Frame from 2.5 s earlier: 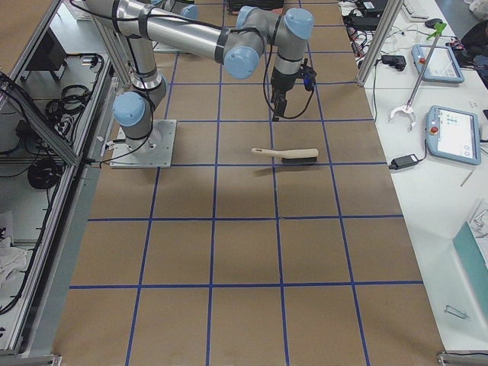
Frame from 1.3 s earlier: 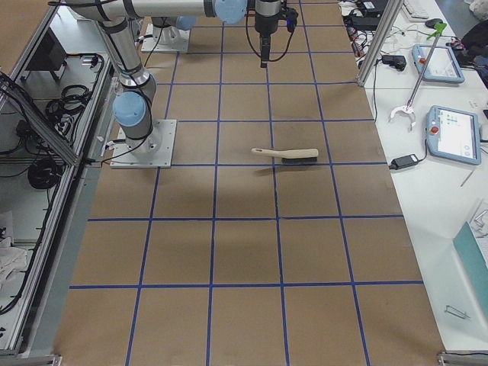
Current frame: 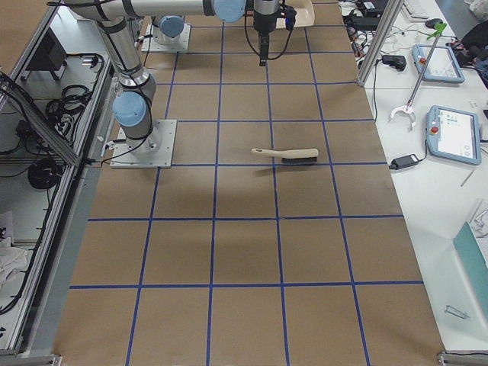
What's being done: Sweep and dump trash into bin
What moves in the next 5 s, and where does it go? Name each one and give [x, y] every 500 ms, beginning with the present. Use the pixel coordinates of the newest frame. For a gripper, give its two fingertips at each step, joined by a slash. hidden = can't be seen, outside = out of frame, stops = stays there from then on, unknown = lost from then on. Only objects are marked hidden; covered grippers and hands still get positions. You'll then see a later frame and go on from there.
beige dustpan: [294, 11] [297, 23] [299, 36] [300, 42] stops
robot's left gripper: outside [293, 12]/[292, 12] [297, 23]/[296, 23] [297, 23]/[296, 23] [296, 24]/[295, 24] [295, 25]/[294, 25] [295, 26]/[293, 26] [299, 25]/[290, 26] [302, 16]/[287, 16] outside outside

